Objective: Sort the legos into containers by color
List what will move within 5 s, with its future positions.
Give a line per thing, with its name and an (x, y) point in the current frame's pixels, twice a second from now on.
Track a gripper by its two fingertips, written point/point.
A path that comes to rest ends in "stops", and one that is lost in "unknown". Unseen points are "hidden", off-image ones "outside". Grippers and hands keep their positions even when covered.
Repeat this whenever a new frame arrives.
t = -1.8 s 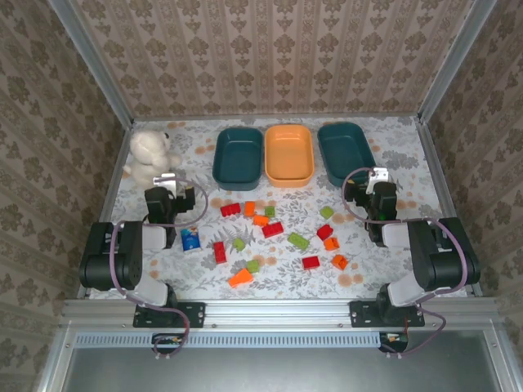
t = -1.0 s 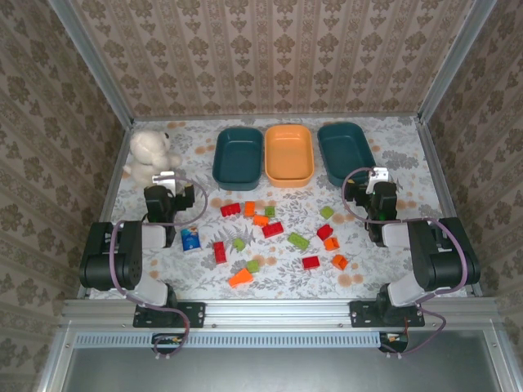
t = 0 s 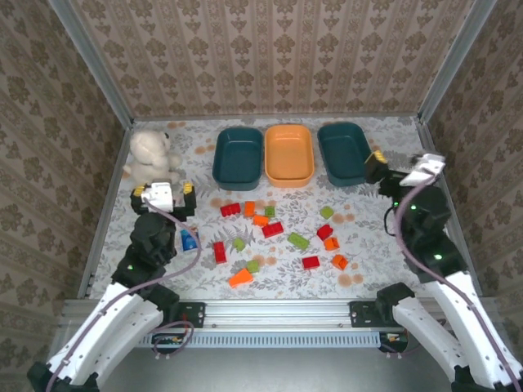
small orange lego brick: (339, 262) (339, 262) (339, 262) (339, 262) (339, 262) (338, 261) hidden hidden (337, 168) stops
robot's left gripper: (147, 185)/(184, 183) (178, 199)/(209, 192) (233, 211)/(258, 221) (234, 215)/(257, 227) (234, 214)/(257, 226) (234, 214)/(257, 225) (240, 180)/(265, 184) (230, 170)/(254, 166) (229, 170)/(253, 166) (211, 198)/(233, 190) (206, 251)/(227, 244)
robot's right gripper: (378, 153)/(413, 161) (337, 207)/(370, 214) (337, 262)/(357, 271) (330, 255)/(347, 268) (334, 261)/(348, 271) (337, 261)/(348, 267) (341, 184)/(352, 190) (337, 160)/(346, 165) (331, 167)/(346, 173) (329, 139)/(346, 147) (278, 228)/(297, 221)

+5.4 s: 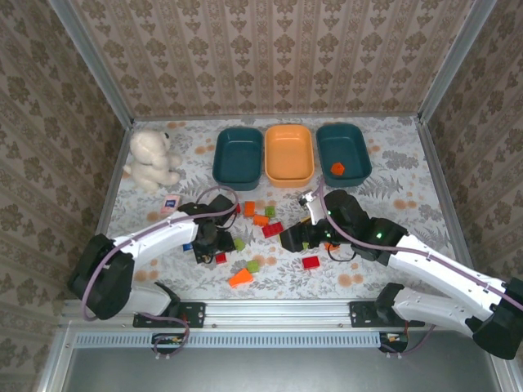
long red lego brick: (219, 252) (219, 253) (223, 234) (229, 202) (236, 170) stops
robot's left gripper: (208, 257)/(227, 251) (213, 257)/(225, 254) (215, 228)/(224, 226) (231, 164)/(239, 163) (232, 170)/(239, 169) (232, 170)/(246, 167) (211, 145)/(230, 138) (205, 201)/(227, 196) (202, 207)/(223, 201) (204, 206)/(225, 199) (206, 204)/(226, 198)
robot's right gripper: (279, 236)/(297, 226) (278, 236)/(297, 226) (279, 223)/(299, 215) (286, 189)/(308, 187) (295, 186)/(317, 187) (305, 194)/(327, 196) (278, 213)/(299, 206) (320, 207)/(344, 215) (318, 203)/(336, 212) (319, 209)/(331, 216) (321, 211)/(329, 216)

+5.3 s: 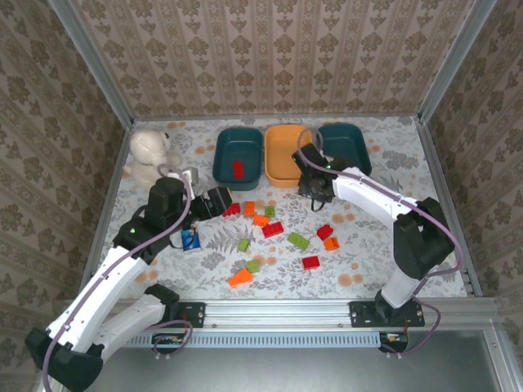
long red lego brick: (230, 210) (230, 210) (230, 210) (230, 210) (230, 210) (230, 210) (230, 210) (230, 211) (229, 203) (226, 169) (227, 164)
robot's left gripper: (208, 201)/(228, 194) (215, 182)/(237, 174) (214, 182)/(235, 174) (213, 184)/(234, 176) (209, 193)/(230, 186) (211, 212)/(233, 204) (218, 202)/(236, 210) (226, 205)/(237, 213) (232, 209)/(236, 211) (224, 155)/(230, 156) (225, 163)/(230, 164)
robot's right gripper: (308, 190)/(317, 193) (283, 155)/(291, 157) (285, 163)/(293, 165) (282, 154)/(296, 157) (284, 140)/(301, 140) (289, 205)/(306, 201) (294, 207)/(312, 202) (295, 207)/(313, 203) (295, 207)/(313, 203) (297, 196)/(315, 194) (299, 187)/(317, 187)

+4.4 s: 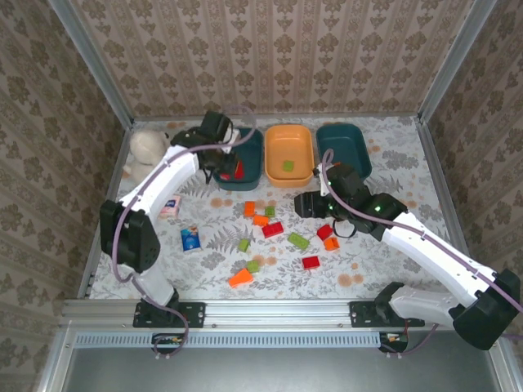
long green lego brick: (298, 241) (298, 241) (298, 241) (298, 241) (298, 241) (298, 241) (299, 241) (301, 231) (302, 194) (296, 162) (300, 167)
robot's left gripper: (226, 167)/(232, 168) (225, 159)/(230, 160) (226, 169)/(231, 169) (223, 165)/(235, 165) (205, 130)/(227, 127) (211, 206)/(230, 203) (211, 204)/(229, 199) (213, 201)/(231, 197) (226, 193)/(244, 190) (233, 177)/(251, 173) (233, 177)/(251, 173)
robot's right gripper: (298, 202)/(316, 199) (298, 187)/(316, 187) (300, 188)/(318, 189) (301, 188)/(319, 189) (298, 213)/(316, 207) (291, 243)/(309, 233) (292, 245)/(306, 236) (297, 242)/(304, 238) (296, 183)/(304, 181) (294, 161)/(301, 161) (295, 167)/(305, 168)

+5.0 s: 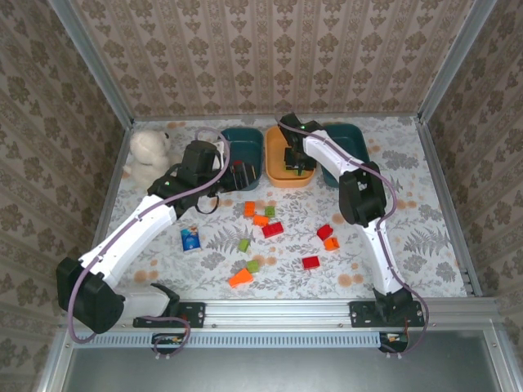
short red lego brick: (324, 232) (324, 232) (324, 232) (324, 232) (324, 232) (324, 232) (324, 232) hidden hidden (320, 229) (264, 171)
robot's left gripper: (233, 177)/(251, 173) (226, 187)/(245, 186) (218, 204)/(236, 206) (224, 215)/(241, 218) (267, 225)/(280, 235) (307, 240)/(317, 258) (324, 218)/(336, 232) (319, 224)/(329, 233) (320, 226)/(329, 235) (316, 223)/(323, 228) (254, 155)/(262, 156)
robot's right gripper: (295, 168)/(305, 168) (290, 154)/(306, 155) (295, 162)/(313, 160) (310, 190)/(327, 187) (318, 198)/(336, 196) (350, 195)/(370, 197) (361, 193)/(382, 197) (364, 191)/(385, 195) (363, 192)/(384, 196) (358, 193)/(379, 196) (329, 191)/(349, 191)

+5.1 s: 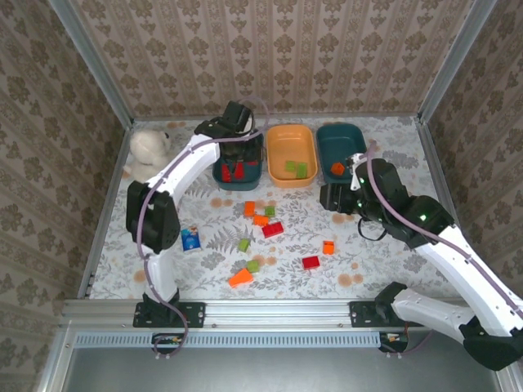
short red lego brick: (253, 160) (251, 174) stops
long orange lego brick: (240, 278) (240, 278) (240, 278) (240, 278) (240, 278) (240, 278) hidden hidden hidden (346, 167) (352, 170)
robot's left gripper: (248, 157)/(256, 157) (248, 172)/(255, 171) (245, 174)/(256, 173) (236, 159)/(250, 155) (179, 199)/(193, 189) (147, 244)/(166, 229) (146, 247)/(164, 232) (148, 246)/(165, 233) (179, 227)/(196, 218) (232, 198)/(250, 196) (238, 191)/(257, 190)
robot's right gripper: (324, 191)/(344, 191) (312, 195)/(331, 195) (308, 197)/(328, 196) (286, 218)/(302, 207) (252, 273)/(250, 247) (234, 286)/(227, 263) (236, 284)/(233, 270) (233, 278)/(232, 271) (263, 188)/(268, 182) (341, 157)/(348, 156) (351, 163)/(357, 163)

